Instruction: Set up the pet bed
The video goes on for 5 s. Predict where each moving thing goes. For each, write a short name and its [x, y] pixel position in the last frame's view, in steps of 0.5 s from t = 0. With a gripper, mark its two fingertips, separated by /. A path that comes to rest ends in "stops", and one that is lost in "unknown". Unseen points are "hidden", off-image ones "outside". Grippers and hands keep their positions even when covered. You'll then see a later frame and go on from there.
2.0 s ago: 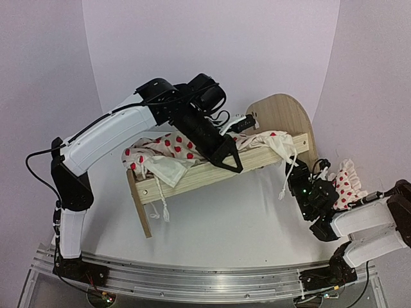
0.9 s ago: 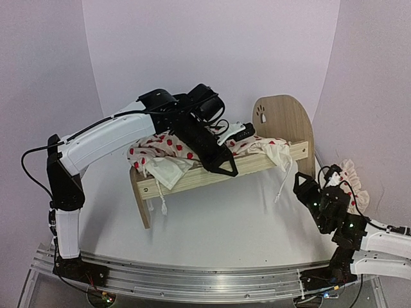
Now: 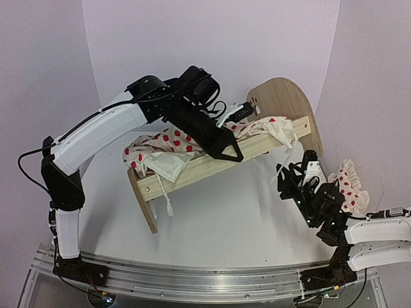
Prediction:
robot's left gripper: [238, 156]/[241, 158] [240, 157]/[243, 158] [242, 159]/[245, 160] [243, 158]/[246, 159] [245, 155]/[248, 155] [245, 154]/[248, 155] [244, 155]/[247, 155] [244, 157]/[247, 157] [244, 155]/[247, 156] [243, 151]/[246, 151] [242, 150]/[245, 150]
robot's right gripper: [278, 165]/[290, 164] [289, 144]/[304, 143] [281, 147]/[297, 145] [286, 151]/[300, 151] [289, 153]/[301, 153] [293, 149]/[297, 149] [290, 151]/[291, 151] [288, 154]/[294, 154] [282, 152]/[295, 153] [281, 143]/[293, 145] [287, 143]/[288, 144]

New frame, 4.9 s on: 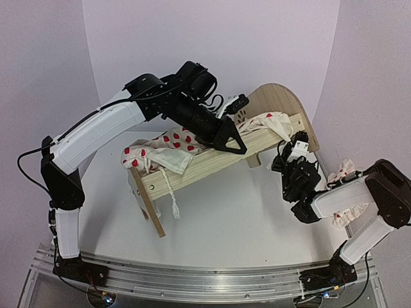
wooden pet bed frame: [216, 150] [211, 156] [205, 152] [199, 157] [192, 159] [192, 161] stops
large strawberry-print cushion with ties: [199, 137] [194, 144] [190, 142] [184, 144] [180, 146] [179, 147] stops
robot's left gripper: [242, 150]/[245, 151] [231, 160]/[234, 162] [215, 163]/[217, 165] [201, 180]/[202, 183] [191, 182]/[191, 185] [196, 170]/[197, 184] [219, 206]/[220, 218] [236, 223]/[241, 234] [244, 221]/[248, 226] [244, 221]/[247, 226] [234, 225]/[238, 230]
robot's right gripper: [287, 143]/[289, 144] [288, 153]/[288, 153] [276, 192]/[276, 192] [259, 209]/[260, 209] [249, 213]/[249, 213] [240, 212]/[240, 212] [243, 220]/[243, 221] [243, 223]/[243, 223] [243, 223]/[244, 223] [244, 223]/[244, 223] [243, 219]/[243, 219]

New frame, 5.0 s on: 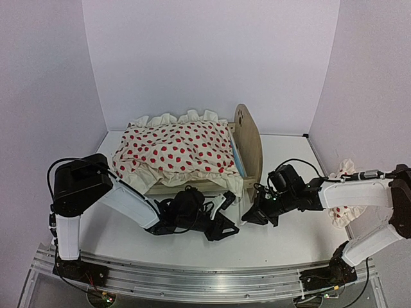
robot's left gripper: [234, 225]/[238, 231] [242, 223]/[246, 227] [245, 224]/[245, 224] [235, 226]/[235, 226] [220, 207]/[220, 207] [218, 207]/[218, 207] [216, 204]/[216, 204] [217, 202]/[217, 202] [218, 214]/[218, 214] [222, 222]/[222, 222] [222, 222]/[222, 222]
robot's right gripper: [243, 219]/[243, 219] [243, 219]/[244, 219] [243, 218]/[244, 218] [246, 211]/[256, 217] [242, 214]/[250, 211] [230, 205]/[239, 199] [233, 201]/[234, 200] [232, 210]/[232, 210] [235, 218]/[235, 218] [239, 221]/[241, 222] [252, 215]/[264, 216]

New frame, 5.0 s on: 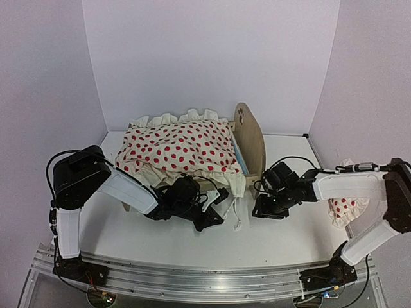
robot's left gripper: [222, 222]/[222, 222] [222, 221]/[222, 221] [222, 221]/[222, 221] [223, 221]/[223, 221] [233, 227]/[233, 227] [231, 223]/[234, 230] [231, 206]/[237, 208] [236, 194]/[241, 195] [239, 195]/[239, 195] stops
robot's right gripper: [252, 215]/[264, 216] [247, 216]/[263, 215] [236, 225]/[248, 224] [249, 218]/[249, 218] [254, 211]/[254, 211] [251, 211]/[252, 211] [252, 210]/[252, 210] [253, 210]/[254, 210] [252, 199]/[252, 199] [243, 190]/[244, 190] [243, 199]/[244, 199]

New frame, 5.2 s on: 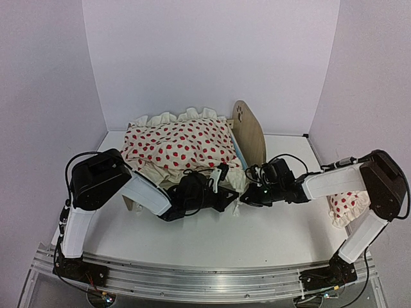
robot's left gripper: [237, 195]/[237, 195] [236, 194]/[236, 194] [236, 194]/[237, 194] [225, 198]/[230, 203] [221, 187]/[226, 191] [228, 188]/[233, 194] [232, 191]/[236, 197] [233, 193]/[233, 193] [231, 192]/[231, 192] [230, 193]/[230, 193] [228, 194]/[228, 194]
robot's right gripper: [241, 199]/[242, 199] [240, 195]/[241, 195] [236, 188]/[237, 188] [235, 190]/[236, 191] [235, 190]/[235, 190] [235, 189]/[235, 190] [235, 189]/[235, 190] [234, 189]/[235, 189] [240, 189]/[244, 191] [246, 204]/[256, 205] [227, 205]/[241, 202]

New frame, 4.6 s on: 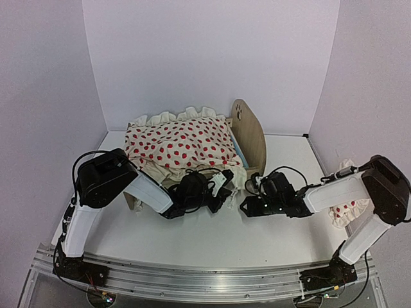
robot's left gripper: [230, 193]/[230, 193] [228, 194]/[228, 194] [226, 191]/[226, 191] [224, 195]/[224, 195] [220, 206]/[220, 206] [221, 207]/[221, 207] stops
robot's right gripper: [241, 206]/[252, 206] [226, 204]/[241, 201] [254, 201]/[255, 201] [266, 157]/[267, 157] [278, 131]/[278, 131] [253, 173]/[266, 174] [246, 174]/[255, 178] [248, 178]/[253, 180] [248, 179]/[257, 183] [247, 178]/[251, 179] [258, 163]/[259, 163]

